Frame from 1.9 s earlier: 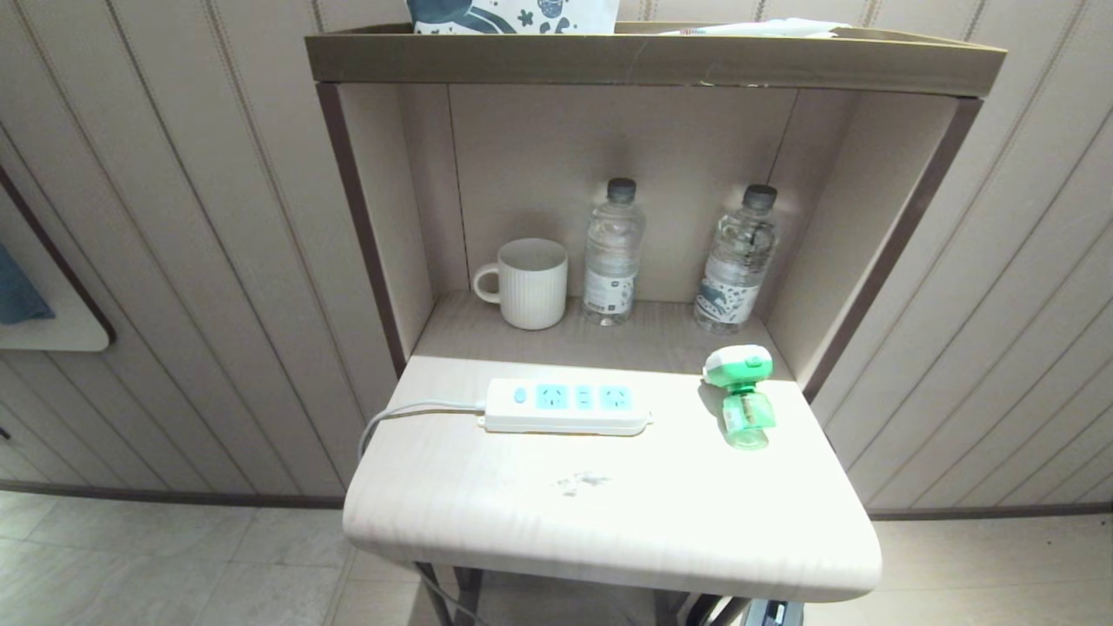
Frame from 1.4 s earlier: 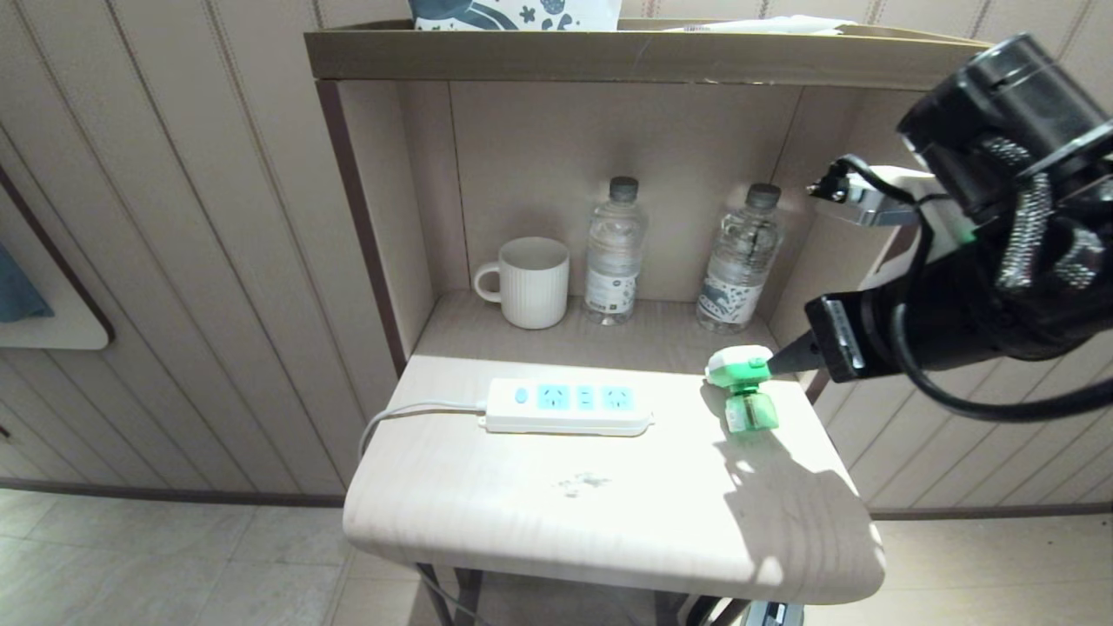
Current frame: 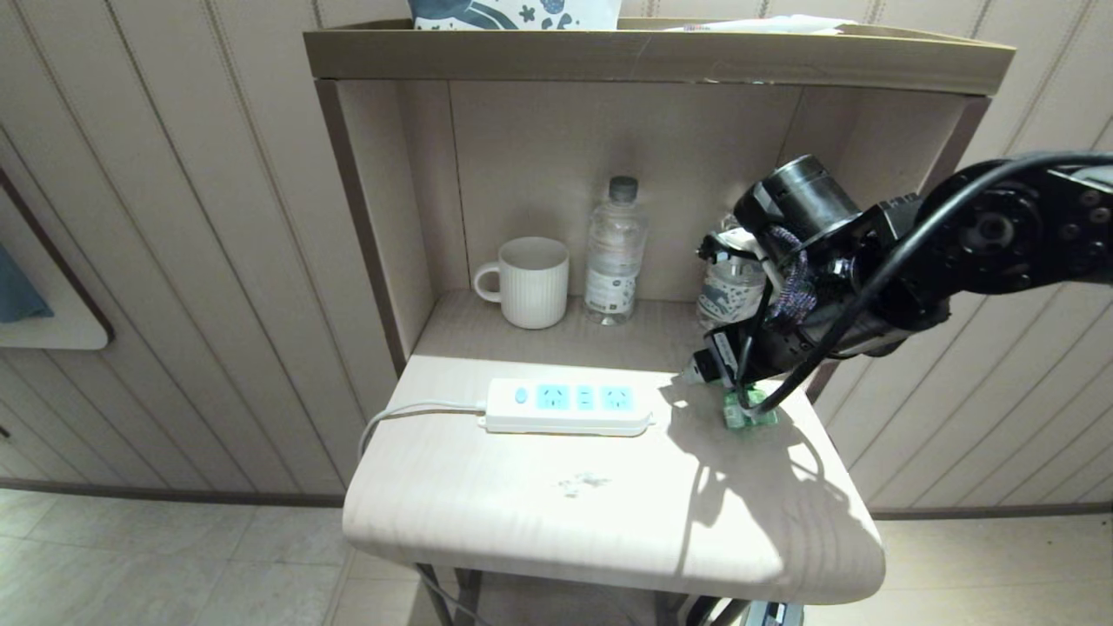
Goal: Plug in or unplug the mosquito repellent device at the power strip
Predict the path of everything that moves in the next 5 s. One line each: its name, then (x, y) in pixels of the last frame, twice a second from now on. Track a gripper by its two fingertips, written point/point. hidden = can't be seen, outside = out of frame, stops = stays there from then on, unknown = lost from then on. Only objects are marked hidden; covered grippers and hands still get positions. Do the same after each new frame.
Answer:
green and white mosquito repellent device: (741, 393) (741, 393) (741, 393) (741, 393) (741, 393) (745, 383) (751, 369) (734, 340) (690, 358) (700, 362) (732, 358)
robot's left gripper: outside outside outside outside outside outside outside outside outside outside (265, 330)/(267, 329)
robot's right gripper: (682, 380)/(766, 353) (675, 380)/(758, 355) (681, 374)/(762, 355) (680, 384)/(761, 365) (686, 386)/(752, 370) (697, 385)/(740, 374) (703, 365)/(748, 355) (686, 326)/(735, 312) (629, 360)/(678, 340) (634, 371)/(683, 353) (672, 365)/(721, 352)

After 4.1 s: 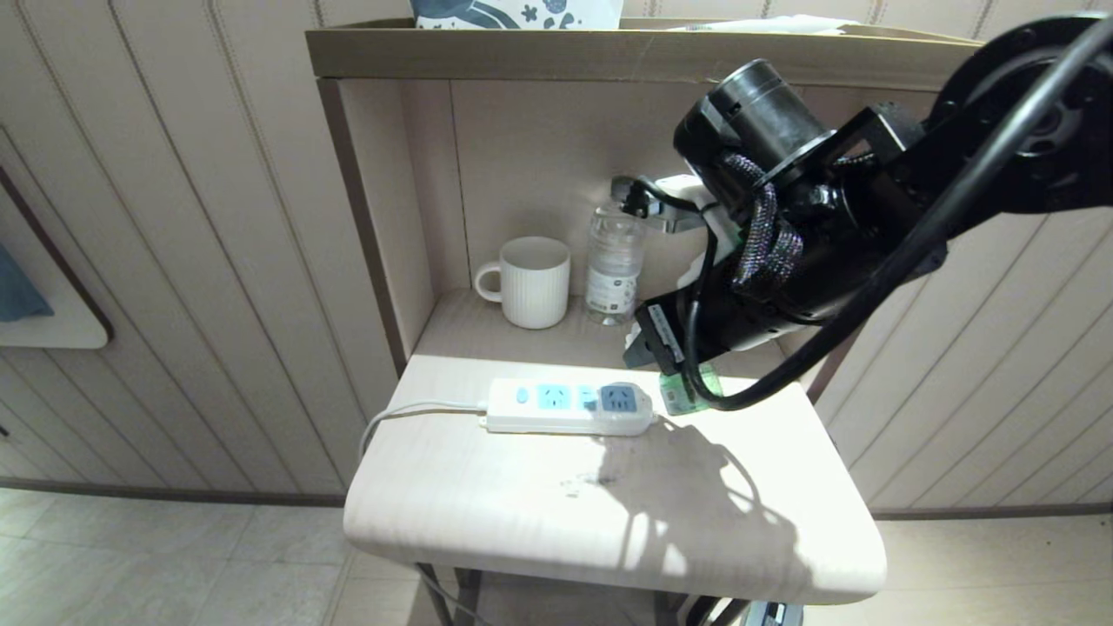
green and white mosquito repellent device: (676, 365) (709, 361) (741, 357) (772, 353) (790, 346) (807, 339) (802, 336) (802, 337) (796, 340) (787, 343) (779, 348)
white power strip: (567, 407) (567, 407) (567, 407) (567, 407) (567, 407) (567, 407) (567, 408) (567, 420) (561, 436) stops
robot's left gripper: outside outside (341, 332)/(343, 331) (494, 339)/(496, 338) (542, 351)/(543, 350) (549, 366)/(551, 365) (555, 387)/(556, 386) (550, 398)/(552, 398) (539, 406)/(540, 406) (527, 383)/(529, 382) (493, 351)/(495, 350)
robot's right gripper: (627, 362)/(676, 342) (648, 377)/(696, 360) (683, 365)/(732, 353) (716, 343)/(765, 333) (739, 332)/(790, 323) (746, 332)/(797, 321) (743, 331)/(794, 321) (742, 332)/(791, 321) (738, 335)/(787, 324) (732, 338)/(781, 328) (726, 345)/(774, 334)

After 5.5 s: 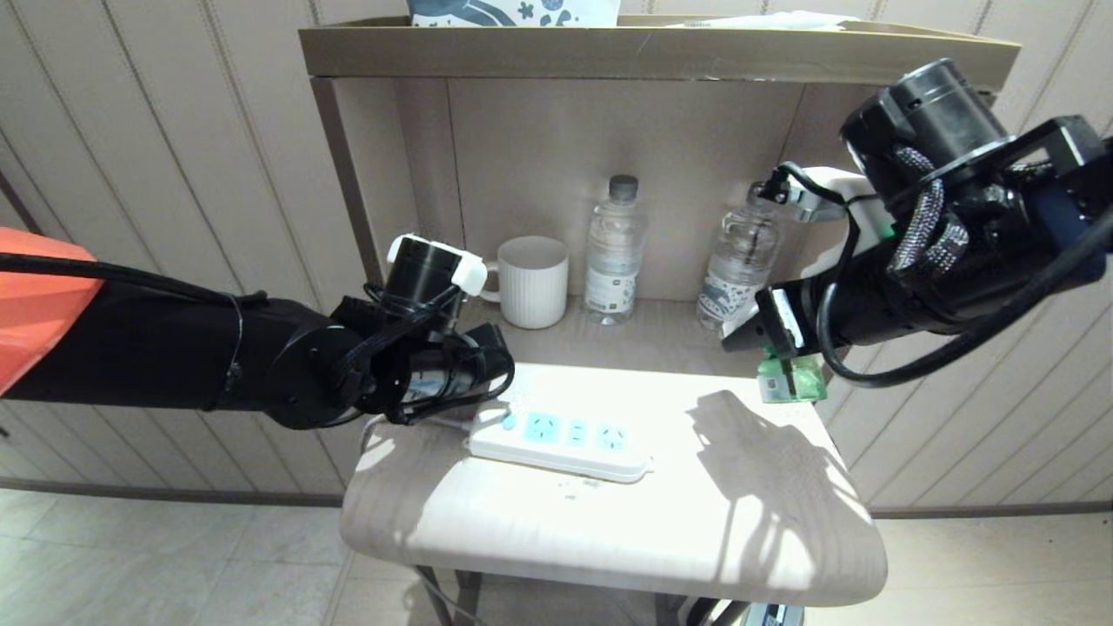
green and white mosquito repellent device: (776, 351) (773, 353) (769, 355) (766, 357) (760, 360) stops
white power strip: (560, 442) (560, 442) (560, 442) (560, 442) (560, 442) (560, 442) (562, 447) (565, 461) (569, 480) stops
robot's left gripper: (490, 371)/(492, 370) (490, 391)/(491, 390) (489, 381)/(490, 381) (501, 365)/(503, 364) (510, 377)/(511, 376) (499, 390)/(501, 390) (491, 403)/(493, 402) (501, 417)/(503, 417) (502, 401)/(504, 401) (463, 322)/(464, 322) (362, 282)/(364, 281)
robot's right gripper: (723, 346)/(771, 335) (722, 348)/(770, 337) (720, 350)/(768, 339) (714, 353)/(761, 342) (709, 357)/(756, 346) (708, 358)/(754, 346) stops

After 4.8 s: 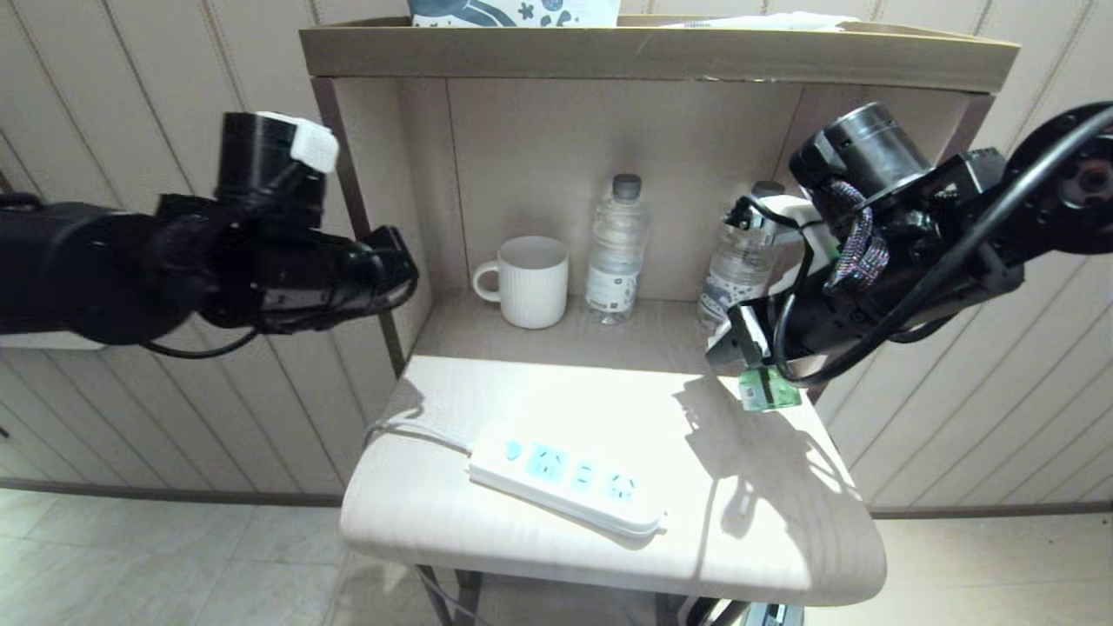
green and white mosquito repellent device: (757, 363) (751, 363) (753, 363) (754, 364) (755, 365) (719, 367) (704, 428) (694, 457) (694, 467) (694, 476) (694, 485)
white power strip: (567, 480) (565, 478) (565, 478) (565, 478) (565, 478) (565, 478) (565, 478) (565, 478) (564, 494) (562, 511) (560, 529)
robot's left gripper: (408, 285)/(409, 284) (315, 340)/(317, 339) (48, 435)/(51, 434) outside outside outside outside stops
robot's right gripper: (701, 360)/(747, 349) (701, 360)/(747, 349) (701, 362)/(747, 350) (707, 355)/(754, 344) (699, 360)/(745, 349) (657, 354)/(710, 348) (637, 430)/(693, 413) (630, 451)/(695, 446) (640, 457)/(707, 447) (641, 459)/(708, 449) (632, 480)/(698, 468)

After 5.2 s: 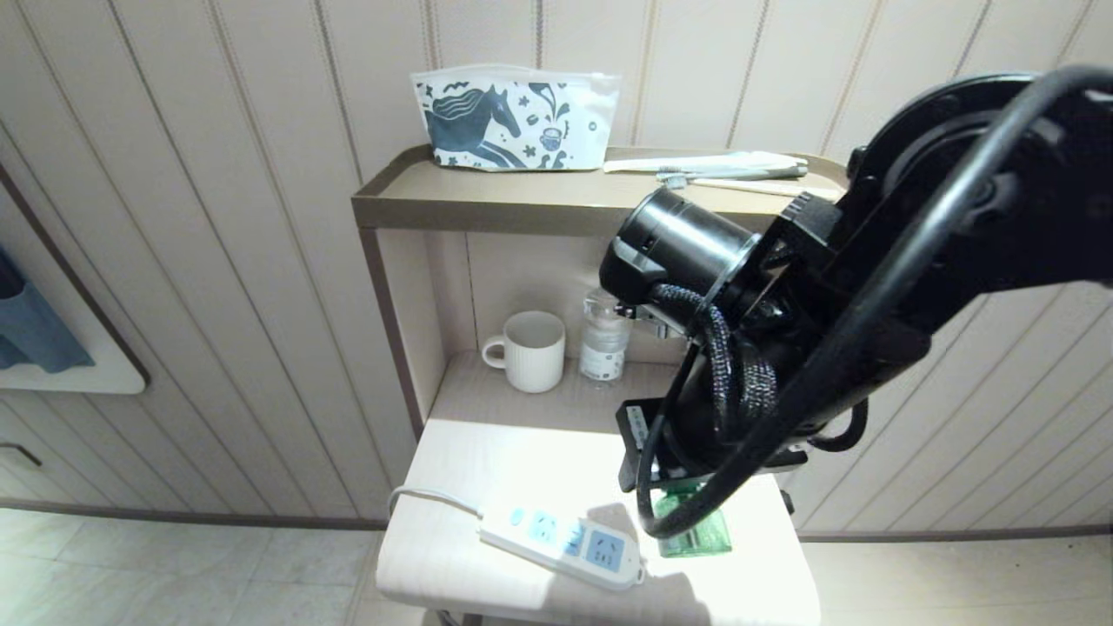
green and white mosquito repellent device: (685, 497) (669, 511) (640, 535) (625, 561) (628, 585) (619, 594) (613, 592) (610, 586) (615, 577) stops
robot's right gripper: (623, 492)/(688, 480) (614, 501)/(676, 490) (591, 525)/(647, 518) (587, 557)/(643, 556) (585, 587)/(642, 581) (579, 597)/(634, 591) (574, 596)/(627, 590) (573, 590)/(626, 585) (583, 576)/(635, 572) stops

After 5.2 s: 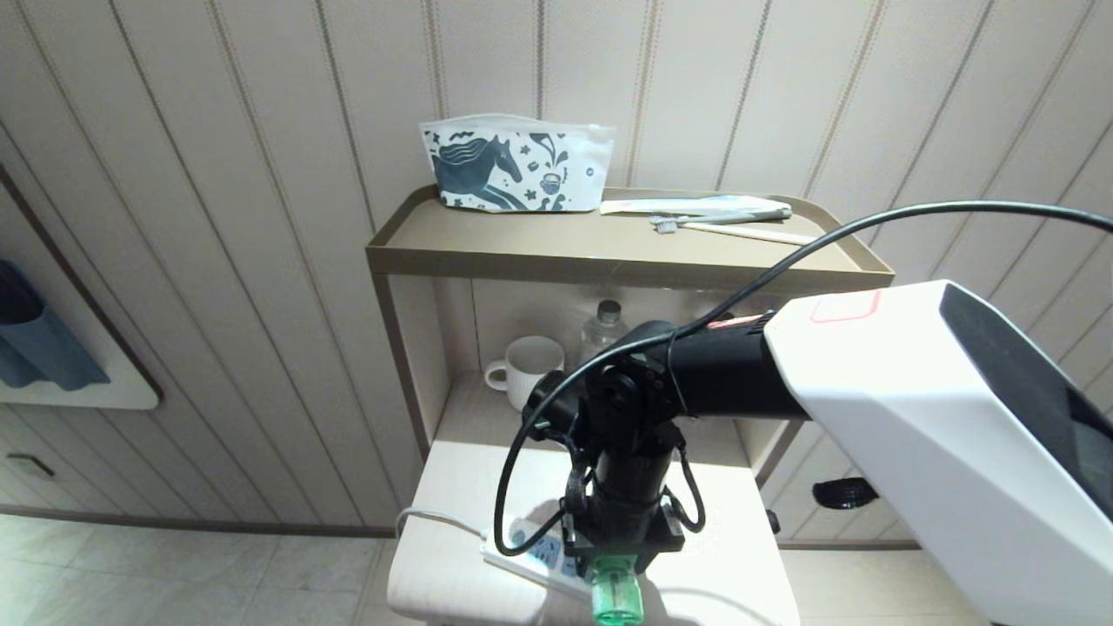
green and white mosquito repellent device: (614, 576) (611, 585) (609, 588) (609, 584) (609, 586) (607, 577) (605, 551) (605, 543) (605, 534) (609, 526) (617, 537)
white power strip: (558, 562) (558, 562) (558, 562) (558, 562) (558, 562) (558, 561) (556, 544) (558, 538) (560, 530) (562, 532) (570, 537)
robot's right gripper: (580, 577)/(632, 572) (576, 589)/(629, 582) (573, 591)/(625, 584) (574, 587)/(626, 580) (579, 586)/(631, 579) (572, 573)/(622, 567) (572, 546)/(621, 542) (575, 531)/(622, 528) (576, 529)/(623, 528) (582, 521)/(628, 521) (583, 522)/(630, 520)

